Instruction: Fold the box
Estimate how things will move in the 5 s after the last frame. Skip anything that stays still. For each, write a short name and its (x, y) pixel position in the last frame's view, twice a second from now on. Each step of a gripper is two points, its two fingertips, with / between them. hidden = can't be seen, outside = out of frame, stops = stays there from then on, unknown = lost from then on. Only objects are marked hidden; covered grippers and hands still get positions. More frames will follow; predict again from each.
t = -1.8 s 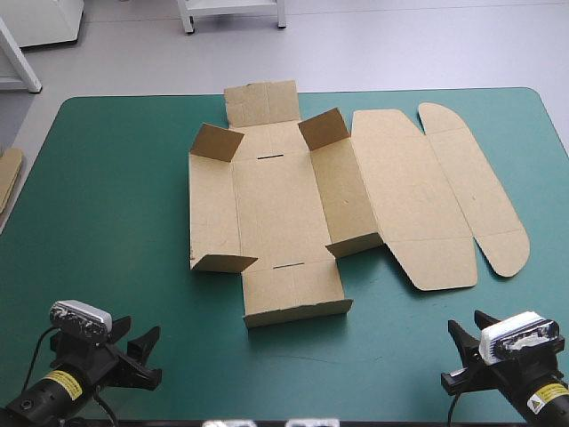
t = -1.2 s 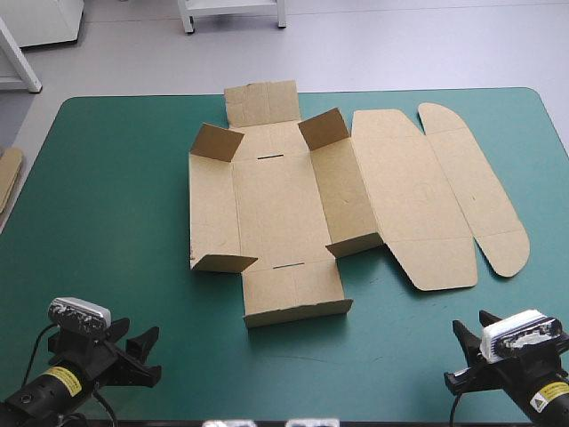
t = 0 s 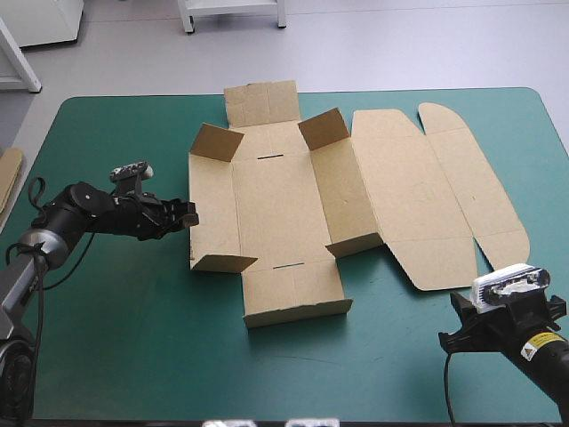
brown cardboard box: (347, 201) (347, 201) (347, 201) (349, 202) (339, 217) (308, 255) (299, 282) (295, 287) (301, 291) (304, 292) (306, 291)
left gripper: (189, 210)/(197, 220) (203, 240)/(215, 239) (212, 235)/(221, 232) (218, 231)/(224, 227) (220, 216)/(225, 215) (224, 180)/(227, 185) (241, 157)/(242, 167) (243, 183)/(244, 192) (254, 185)/(253, 195) (262, 187)/(261, 196) (264, 184)/(262, 193)
right gripper: (452, 294)/(480, 286) (452, 294)/(480, 286) (452, 294)/(480, 286) (452, 294)/(480, 286) (452, 291)/(481, 284) (453, 286)/(483, 281) (450, 281)/(478, 278) (435, 229)/(459, 224) (427, 144)/(454, 142) (421, 119)/(446, 119) (419, 141)/(443, 141)

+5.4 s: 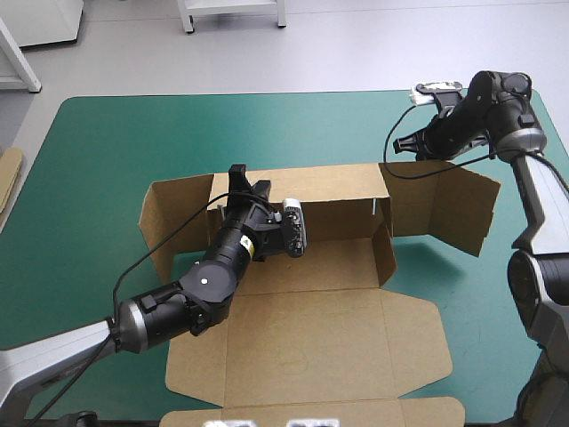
brown cardboard box: (308, 290) (302, 294) (296, 297) (295, 297) (299, 294) (306, 289) (309, 285) (309, 283) (306, 287) (307, 293) (307, 293)
left gripper: (265, 181)/(263, 191) (267, 182)/(265, 192) (269, 182)/(267, 192) (269, 182)/(267, 192) (270, 179)/(268, 189) (273, 178)/(271, 187) (270, 177)/(268, 187) (267, 177)/(266, 187) (279, 176)/(281, 202) (325, 198)/(324, 232) (227, 165)/(240, 179)
right gripper: (418, 161)/(441, 160) (410, 181)/(429, 183) (402, 202)/(417, 205) (388, 225)/(404, 215) (376, 226)/(397, 210) (369, 212)/(395, 196) (367, 197)/(390, 187) (370, 189)/(387, 183) (366, 190)/(380, 185) (361, 192)/(374, 187) (362, 191)/(374, 186)

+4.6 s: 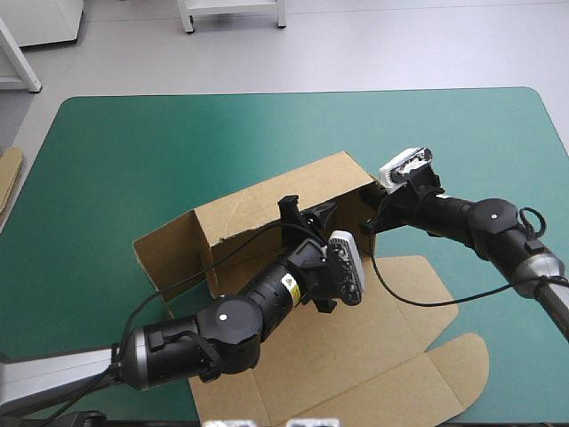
brown cardboard box: (308, 294) (307, 293) (309, 290) (323, 287) (338, 286) (331, 277) (330, 277) (330, 277) (328, 277) (329, 261) (333, 234)
left gripper: (335, 204)/(333, 238) (201, 156)/(218, 165) (89, 137)/(116, 130) (56, 169)/(73, 165) (72, 186)/(84, 184) (77, 188)/(89, 186) (79, 189)/(91, 187) (80, 189)/(92, 188) (80, 189)/(92, 188) (102, 188)/(111, 188) (139, 185)/(145, 188)
right gripper: (361, 192)/(373, 187) (362, 191)/(374, 186) (366, 187)/(378, 182) (376, 178)/(387, 175) (382, 172)/(392, 170) (373, 173)/(386, 170) (369, 182)/(390, 177) (371, 189)/(393, 183) (374, 194)/(389, 190) (386, 176)/(397, 174) (405, 143)/(415, 142)

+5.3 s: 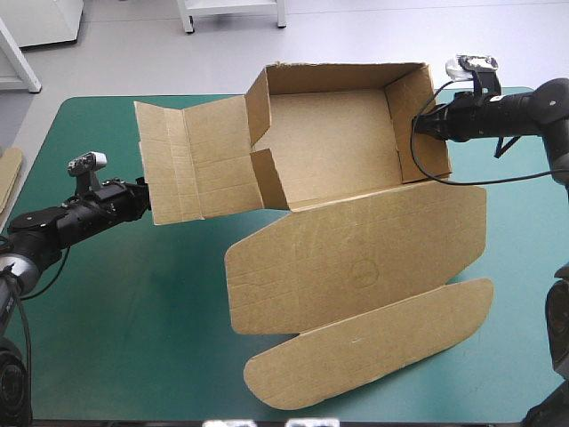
brown cardboard box: (335, 219) (350, 224) (364, 229) (360, 235) (351, 240) (339, 244) (325, 249) (308, 260) (307, 273) (303, 272) (303, 271)
left gripper: (160, 183)/(164, 189) (200, 166)/(202, 171) (239, 150)/(241, 153) (256, 154)/(256, 158) (268, 163)/(267, 167) (252, 169)/(256, 172) (232, 176)/(242, 177) (219, 182)/(230, 183) (225, 196)/(235, 197) (222, 197)/(249, 202) (219, 179)/(248, 184)
right gripper: (416, 125)/(426, 124) (419, 127)/(429, 126) (422, 129)/(432, 129) (409, 133)/(420, 132) (393, 137)/(404, 136) (385, 144)/(395, 143) (377, 151)/(388, 150) (367, 172)/(377, 171) (367, 189)/(378, 188) (358, 196)/(378, 192) (366, 177)/(390, 174)

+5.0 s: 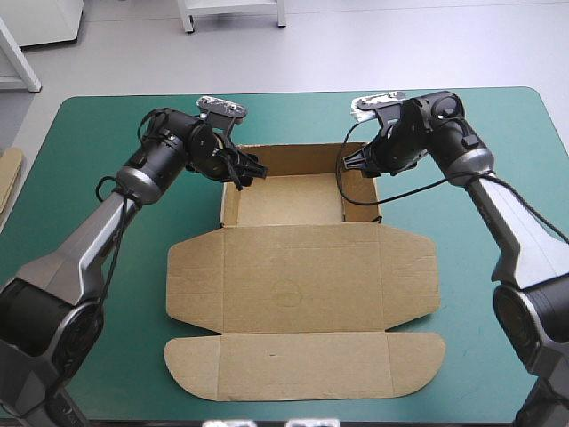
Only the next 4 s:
brown cardboard box: (303, 270) (303, 270) (303, 270) (318, 272) (391, 268) (478, 245) (496, 247) stops
left gripper: (219, 178)/(248, 182) (190, 196)/(211, 197) (162, 237)/(184, 242) (157, 243)/(180, 250) (154, 247)/(176, 254) (153, 250)/(175, 258) (145, 252)/(170, 260) (116, 255)/(150, 265) (87, 258)/(131, 269)
right gripper: (366, 175)/(391, 173) (383, 170)/(410, 167) (368, 180)/(391, 177) (372, 192)/(386, 189) (439, 183)/(450, 181) (555, 181)/(563, 181) (559, 197)/(564, 198) (522, 216)/(544, 212) (486, 234)/(525, 226)

